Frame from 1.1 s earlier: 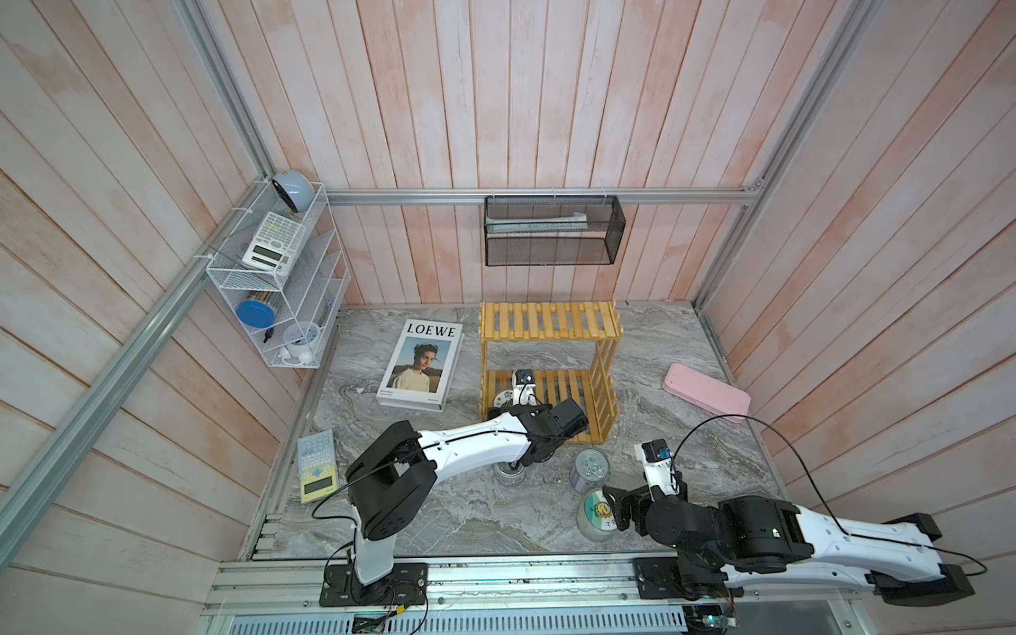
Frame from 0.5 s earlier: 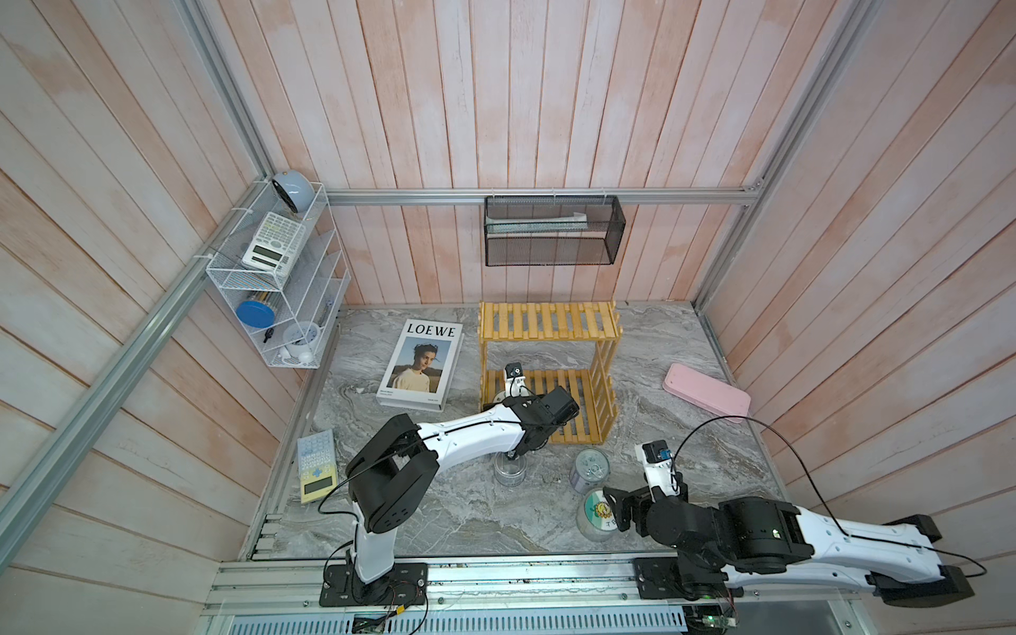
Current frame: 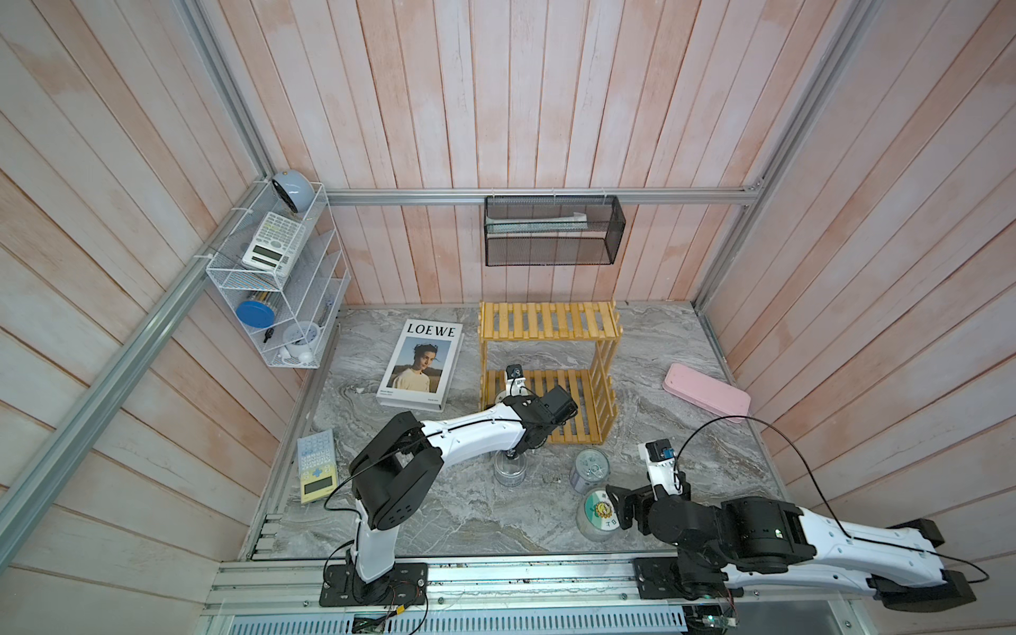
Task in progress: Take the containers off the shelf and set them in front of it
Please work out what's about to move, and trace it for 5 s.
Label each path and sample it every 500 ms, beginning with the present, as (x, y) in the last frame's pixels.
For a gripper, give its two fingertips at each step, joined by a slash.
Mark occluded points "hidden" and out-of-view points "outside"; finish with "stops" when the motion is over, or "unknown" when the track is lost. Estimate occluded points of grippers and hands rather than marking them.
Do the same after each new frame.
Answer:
jar with tomato-picture lid: (506, 403) (506, 403) (510, 394) (511, 410) (509, 449) (507, 482) (509, 500) stops
left gripper: (487, 405)/(527, 397) (489, 405)/(527, 398) (490, 396)/(531, 392) (488, 407)/(532, 413) (485, 439)/(531, 456) (484, 466)/(529, 490) (485, 480)/(530, 506) (486, 484)/(533, 512) (484, 483)/(537, 513) (475, 462)/(538, 497) (435, 422)/(503, 435)
right gripper: (606, 487)/(619, 525) (610, 486)/(622, 524) (612, 483)/(624, 521) (610, 481)/(622, 520) (605, 481)/(617, 518) (603, 481)/(616, 518) (603, 481)/(616, 518) (603, 481)/(616, 518) (603, 481)/(616, 518) (605, 475)/(618, 513) (624, 443)/(629, 475)

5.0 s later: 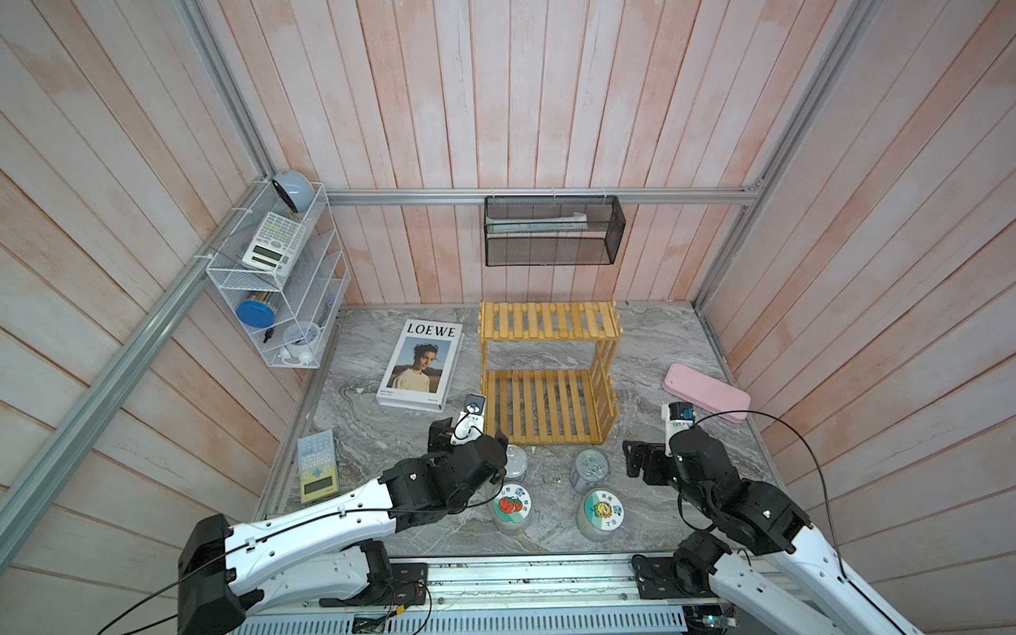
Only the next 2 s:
left gripper: (435, 422)/(503, 435) (378, 397)/(443, 381) (375, 386)/(438, 370) (356, 397)/(413, 381) (352, 395)/(403, 384)
right gripper: (624, 443)/(629, 475) (643, 402)/(640, 425) (654, 386)/(646, 410) (649, 387)/(643, 410) (646, 395)/(640, 416)

